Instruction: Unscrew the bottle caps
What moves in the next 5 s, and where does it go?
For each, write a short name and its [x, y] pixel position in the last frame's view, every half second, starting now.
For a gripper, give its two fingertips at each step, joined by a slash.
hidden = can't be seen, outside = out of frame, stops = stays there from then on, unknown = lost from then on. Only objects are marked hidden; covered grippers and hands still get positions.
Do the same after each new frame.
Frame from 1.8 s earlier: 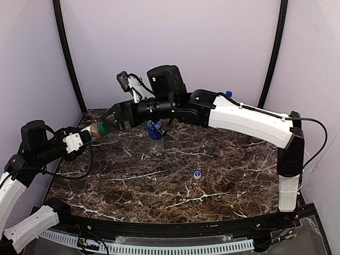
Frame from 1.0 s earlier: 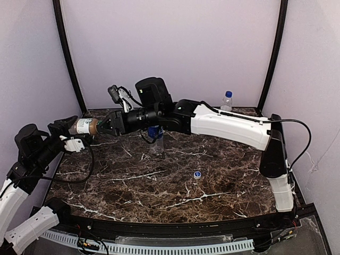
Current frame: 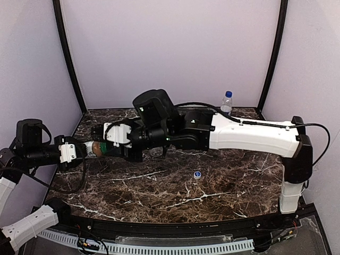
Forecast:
Starbucks coffee bottle: [85, 149] [85, 155] [86, 161] [89, 149] [86, 129] [86, 129] [86, 129] [87, 134] [90, 164] [93, 175] [94, 157]
green bottle cap: [104, 148] [105, 154] [105, 160] [108, 144] [104, 122] [104, 123] [104, 124] [105, 125] hidden [115, 159] hidden
robot's left gripper: [87, 143]/[89, 158] [90, 160]/[90, 174] [91, 159]/[91, 174] [90, 143]/[93, 157] [82, 124]/[88, 136] [82, 124]/[88, 136] [83, 125]/[88, 137] [85, 129]/[90, 142] [93, 160]/[93, 174] [93, 168]/[91, 182] [92, 150]/[96, 163]
robot's right gripper: [105, 155]/[105, 143] [111, 168]/[104, 161] [113, 163]/[97, 151] [107, 164]/[100, 130] [109, 110]/[126, 104] [101, 120]/[114, 120] [102, 122]/[108, 122] [104, 131]/[108, 127] [112, 176]/[108, 164] [115, 164]/[108, 158] [155, 109]/[161, 100]

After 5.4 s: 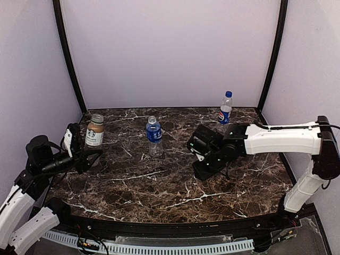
Starbucks coffee bottle: [94, 140] [88, 138] [85, 136] [90, 146] [93, 151] [99, 150] [109, 148] [122, 146] [143, 157] [151, 164] [151, 164]
robot's left gripper: [95, 144]/[101, 151] [90, 142]/[95, 146] [89, 140]/[94, 145] [97, 151]/[100, 159] [99, 154]/[101, 163] [99, 154]/[101, 163] [99, 153]/[101, 163] [96, 147]/[102, 165] stops
robot's right gripper: [196, 175]/[203, 171] [195, 193]/[202, 190] [184, 191]/[204, 181] [106, 137]/[123, 116] [82, 130]/[97, 117] [84, 133]/[95, 125] [87, 134]/[92, 130] [114, 130]/[120, 123] [138, 156]/[143, 150] [142, 158]/[147, 152] [138, 162]/[153, 144]

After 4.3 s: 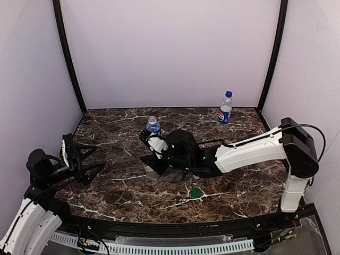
Pepsi bottle with blue cap: [225, 112] [225, 112] [225, 112] [225, 112] [225, 112] [225, 112] [225, 111] [208, 100] [144, 93] [95, 141] [90, 136]
robot's left gripper: [96, 147]/[103, 164] [96, 147]/[103, 164] [96, 147]/[103, 164] [96, 147]/[102, 165] [95, 147]/[102, 164] [95, 147]/[102, 164] [95, 147]/[102, 164] [94, 146]/[102, 163] [77, 112]/[88, 138] [87, 136]/[92, 159] [90, 139]/[93, 154]
robot's right gripper: [142, 158]/[147, 152] [139, 162]/[153, 146] [140, 144]/[157, 127] [211, 82]/[233, 80] [223, 88]/[236, 86] [226, 94]/[233, 93] [226, 95]/[231, 95] [221, 73]/[226, 72] [147, 77]/[152, 74] [104, 116]/[109, 112] [100, 112]/[104, 109]

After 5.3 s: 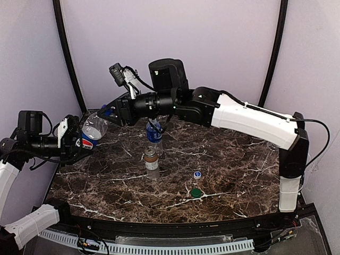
Pepsi bottle with blue cap: [90, 135] [79, 121] [76, 116] [77, 117] [78, 118] [78, 120] [82, 139] [85, 130] [77, 109] stops
robot's left gripper: [90, 141]/[92, 151] [74, 117]/[79, 128] [68, 107]/[71, 116] [68, 108]/[72, 116] [69, 108]/[73, 117] [72, 112]/[75, 121] [83, 133]/[84, 144] [82, 127]/[85, 138] [70, 102]/[75, 111] stops
robot's right gripper: [99, 114]/[106, 110] [108, 115]/[123, 109] [102, 119]/[113, 117] [102, 117]/[106, 117] [103, 120]/[107, 120] [103, 124]/[106, 122] [97, 154]/[97, 154] [113, 141]/[122, 119] [104, 111]/[118, 109] [102, 107]/[108, 108] [102, 107]/[108, 109]

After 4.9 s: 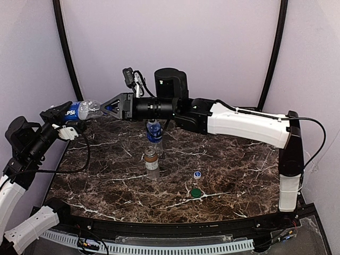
Pepsi bottle with blue cap: [79, 110] [80, 111] [79, 113] [78, 114] [76, 118] [82, 139] [85, 147] [83, 129] [81, 117] stops
robot's left gripper: [71, 102]/[75, 111] [71, 102]/[76, 111] [71, 103]/[76, 111] [71, 102]/[76, 111] [71, 110]/[75, 119] [80, 130]/[82, 140] [83, 138]/[84, 149] [80, 123]/[83, 134] [74, 109]/[78, 118] stops
robot's right gripper: [102, 108]/[108, 109] [104, 108]/[109, 110] [105, 109]/[112, 111] [106, 109]/[110, 110] [101, 120]/[105, 116] [108, 151]/[107, 141] [112, 157]/[108, 153] [106, 159]/[101, 128] [108, 106]/[123, 97] [103, 116]/[110, 116] [104, 116]/[110, 116]

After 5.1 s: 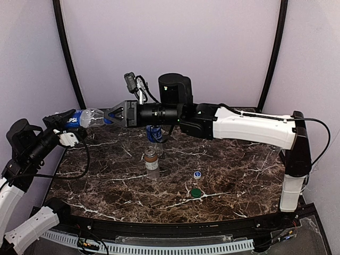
Pepsi bottle with blue cap: [80, 118] [81, 120] [82, 127] [84, 150] [85, 150] [84, 131] [81, 121] [81, 121] stops
robot's left gripper: [74, 110]/[78, 119] [74, 110]/[78, 118] [77, 118]/[80, 128] [84, 143]/[85, 152] [84, 145]/[85, 153] [79, 124]/[81, 131] [74, 114]/[77, 120] [75, 116]/[78, 122] [76, 116]/[78, 123] [75, 115]/[78, 122] [78, 123]/[80, 130]
robot's right gripper: [105, 116]/[110, 116] [107, 117]/[110, 117] [105, 132]/[108, 127] [110, 167]/[107, 161] [113, 165]/[104, 160] [104, 146]/[109, 106] [114, 111]/[127, 105] [105, 118]/[113, 117] [104, 119]/[110, 119] [107, 122]/[110, 122] [105, 133]/[108, 128]

